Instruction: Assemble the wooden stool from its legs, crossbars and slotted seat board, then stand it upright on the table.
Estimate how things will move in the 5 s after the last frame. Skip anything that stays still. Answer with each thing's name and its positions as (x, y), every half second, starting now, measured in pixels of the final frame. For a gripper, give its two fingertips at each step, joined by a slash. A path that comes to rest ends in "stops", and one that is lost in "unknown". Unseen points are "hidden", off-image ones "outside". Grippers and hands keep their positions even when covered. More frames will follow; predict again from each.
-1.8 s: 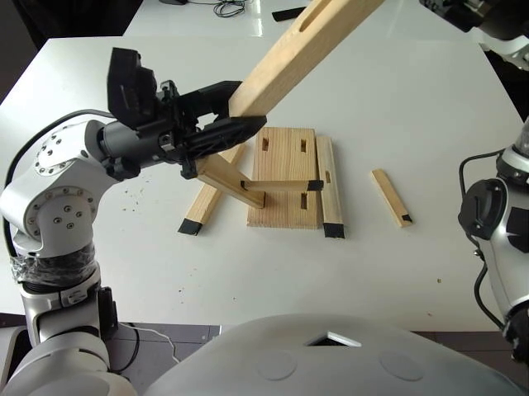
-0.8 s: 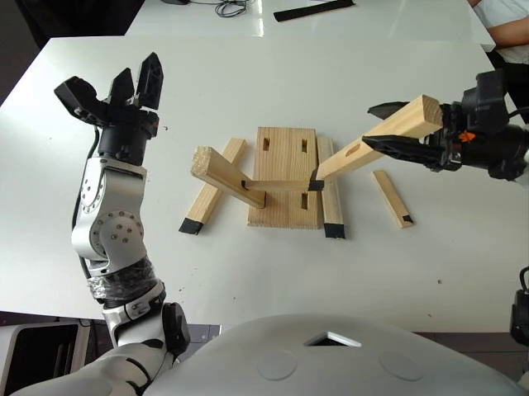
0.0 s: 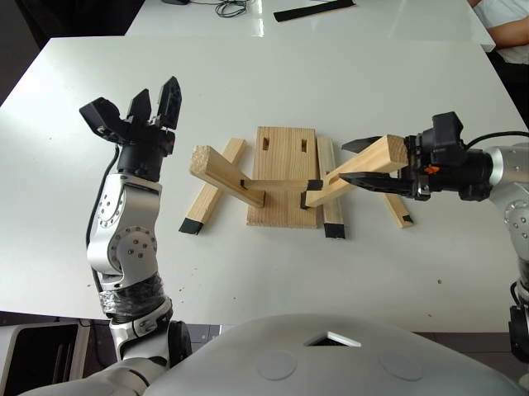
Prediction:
slotted wooden seat board: (284, 177) (279, 176) (273, 176) (268, 179) (267, 177) (268, 176) (266, 174) (266, 169) (269, 168) stops
wooden stool leg: (228, 179) (222, 179) (212, 177) (208, 183) (210, 181) (211, 179) (208, 172) (212, 165) stops
wooden crossbar with two taped ends: (282, 186) (276, 185) (267, 185) (264, 189) (265, 186) (264, 183) (260, 178) (261, 169) (264, 169) stops
wooden stool leg: (355, 173) (347, 175) (333, 171) (327, 174) (323, 174) (317, 170) (310, 165) (311, 155) (313, 159) stops
left gripper: (147, 88)/(174, 76) (175, 97)/(206, 90) (184, 111)/(216, 104) (181, 116)/(211, 107) (182, 121)/(214, 113) (182, 123)/(217, 117) (187, 127)/(220, 122) (198, 121)/(229, 119) (178, 113)/(211, 109) (123, 141)/(164, 132) (96, 162)/(141, 153)
right gripper: (341, 148)/(339, 176) (331, 153)/(329, 182) (314, 149)/(313, 178) (306, 156)/(307, 184) (301, 158)/(302, 187) (294, 156)/(294, 182) (288, 148)/(286, 174) (297, 126)/(283, 154) (324, 116)/(310, 145) (397, 128)/(368, 137) (439, 139)/(401, 137)

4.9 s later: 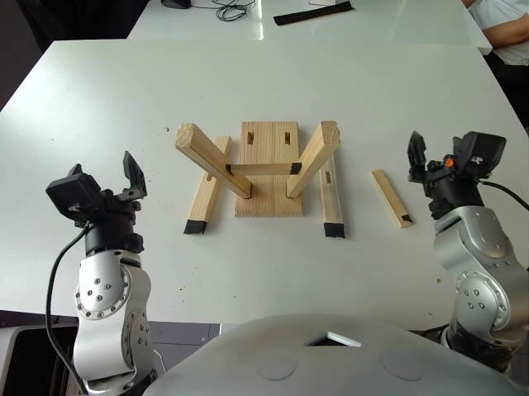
slotted wooden seat board: (269, 168) (278, 173) (297, 186) (317, 200) (317, 200) (317, 200) (317, 200) (317, 200) (317, 200) (316, 200) (307, 196)
wooden stool leg: (213, 162) (222, 165) (241, 175) (261, 186) (261, 186) (261, 186) (261, 185) (258, 184) (255, 184) (256, 184) (246, 173)
wooden crossbar with two taped ends: (264, 169) (272, 176) (291, 192) (312, 210) (312, 210) (312, 210) (311, 209) (310, 209) (309, 209) (309, 208) (292, 198)
wooden stool leg: (313, 159) (323, 169) (345, 193) (369, 221) (369, 221) (369, 221) (369, 221) (369, 221) (367, 220) (367, 220) (343, 214)
wooden stool leg: (209, 185) (209, 185) (209, 185) (209, 185) (209, 185) (209, 185) (209, 185) (208, 185) (206, 187) (207, 194) (206, 196)
wooden stool leg: (330, 187) (332, 187) (347, 193) (365, 200) stops
left gripper: (79, 163)/(126, 150) (161, 156)/(202, 165) (146, 107)/(183, 110) (107, 47)/(141, 39) (196, 16)/(241, 22) (303, 54)/(337, 78) (279, 71)/(311, 90) (217, 30)/(252, 32) (195, 165)/(215, 174) (270, 221)/(278, 231) (277, 210)/(281, 213)
right gripper: (455, 138)/(415, 131) (374, 143)/(345, 158) (371, 112)/(348, 126) (387, 72)/(369, 78) (412, 14)/(417, 40) (348, 49)/(455, 140) (324, 161)/(363, 207) (381, 22)/(433, 25) (362, 121)/(346, 134) (342, 170)/(340, 176) (337, 169)/(335, 175)

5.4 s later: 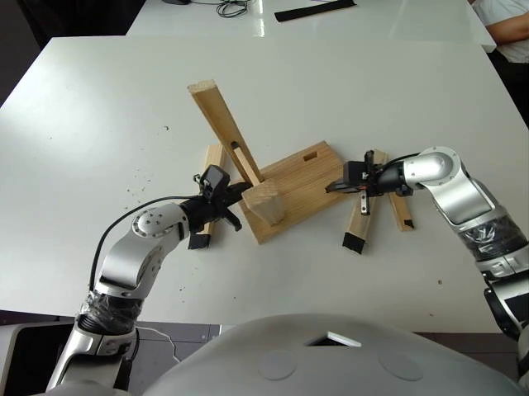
slotted wooden seat board: (293, 191) (283, 196) (283, 196) (282, 195) (280, 193) (281, 189) (282, 185) stops
wooden stool leg: (226, 134) (227, 120) (230, 120) (231, 117) (258, 104) (291, 103) (323, 101) (330, 101) stops
wooden crossbar with two taped ends: (249, 167) (231, 161) (234, 160) (230, 159) (240, 143) (262, 128) (283, 113) (288, 110) stops
wooden stool leg: (264, 202) (215, 194) (218, 193) (212, 189) (210, 159) (226, 131) (243, 103) (246, 97) stops
left gripper: (249, 183)/(252, 187) (222, 139)/(224, 142) (184, 197)/(187, 200) (245, 233)/(248, 236) (252, 212)/(256, 214) (246, 189)/(249, 191) (239, 166)/(242, 169) (223, 151)/(226, 153) (186, 148)/(190, 148) (163, 174)/(166, 175) (157, 175)/(161, 175)
right gripper: (327, 186)/(326, 191) (317, 193)/(315, 196) (341, 139)/(340, 142) (330, 143)/(329, 147) (317, 168)/(315, 171) (320, 176)/(318, 179) (323, 185)/(321, 188) (350, 161)/(346, 164) (392, 151)/(381, 155) (407, 201)/(388, 207) (405, 213)/(388, 218)

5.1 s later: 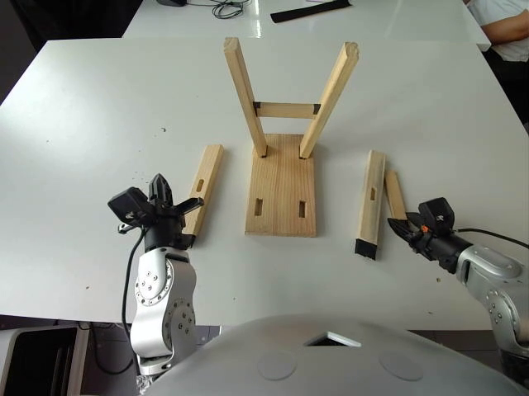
short wooden crossbar: (396, 200) (407, 171) (371, 85) (335, 0) (303, 31) (272, 62) (274, 72) (273, 81) (241, 99) (177, 148) (177, 159)
left gripper: (157, 174)/(160, 174) (145, 157)/(149, 157) (178, 78)/(196, 78) (211, 0)/(244, 0) (275, 19)/(288, 46) (284, 23)/(298, 54) (288, 31)/(298, 53) (289, 43)/(296, 61) (252, 66)/(259, 83) (189, 134)/(193, 148) (189, 145)/(192, 160)
right gripper: (404, 213)/(388, 219) (415, 187)/(403, 189) (381, 94)/(372, 98) (347, 0)/(341, 7) (331, 49)/(327, 75) (322, 94)/(322, 118) (322, 100)/(322, 124) (322, 106)/(322, 132) (319, 107)/(322, 130) (330, 108)/(318, 130) (333, 105)/(321, 127)

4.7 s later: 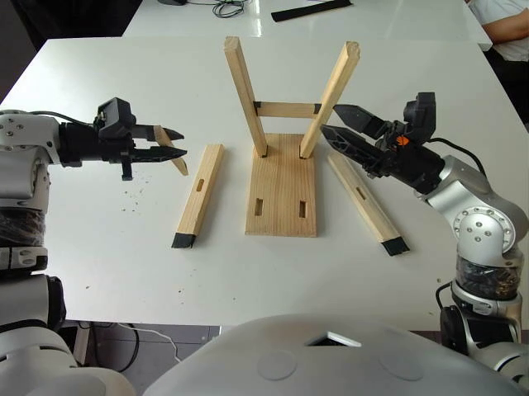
wooden stool leg: (199, 196) (199, 196) (199, 195) (203, 201) (209, 212) (209, 212) (210, 206) (217, 186) (216, 185) (217, 190) (215, 182)
short wooden crossbar: (171, 151) (180, 164) (186, 170) (190, 175) (197, 186) (198, 187) (198, 180) (203, 162) (202, 161) (202, 167) (200, 158)
left gripper: (184, 137)/(188, 152) (193, 151)/(195, 166) (198, 158)/(200, 173) (203, 163)/(204, 179) (212, 176)/(211, 193) (213, 178)/(212, 193) (211, 171)/(211, 185) (215, 151)/(217, 164) (210, 153)/(214, 169) (191, 156)/(203, 173) (176, 79)/(197, 91)
right gripper: (333, 106)/(321, 127) (333, 105)/(321, 127) (330, 106)/(318, 128) (326, 109)/(315, 131) (324, 112)/(313, 132) (320, 114)/(309, 132) (314, 116)/(303, 134) (312, 110)/(300, 128) (317, 112)/(305, 125) (324, 122)/(310, 131) (330, 129)/(315, 135)

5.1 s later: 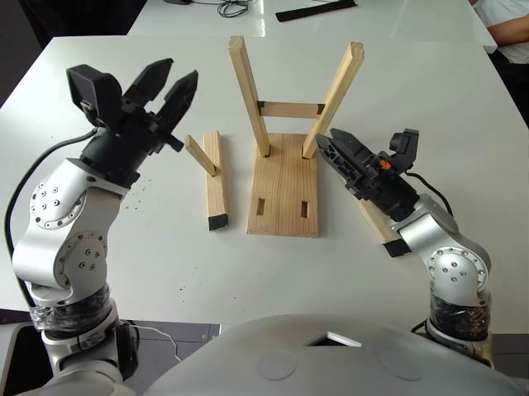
wooden stool leg: (215, 180) (215, 180) (215, 180) (216, 180) (219, 178) (217, 179) (217, 179) (217, 177) (209, 166) (146, 62) (93, 8)
short wooden crossbar: (200, 155) (200, 155) (199, 155) (200, 155) (205, 153) (202, 154) (202, 154) (202, 153) (191, 138) (125, 42) hidden
left gripper: (173, 59)/(197, 71) (148, 40)/(173, 42) (115, 20)/(141, 17) (70, 0)/(98, 0) (169, 173)/(186, 172) (203, 191)/(224, 187) (207, 194)/(227, 191) (207, 195)/(225, 193) (193, 181)/(213, 182) (130, 81)/(152, 80) (66, 0)/(95, 0)
right gripper: (331, 130)/(316, 135) (324, 124)/(310, 129) (320, 119)/(306, 124) (317, 115)/(303, 120) (329, 125)/(313, 128) (330, 125)/(314, 130) (320, 123)/(305, 127) (314, 124)/(299, 128) (318, 114)/(300, 115) (360, 59)/(335, 54) (360, 0)/(335, 0)

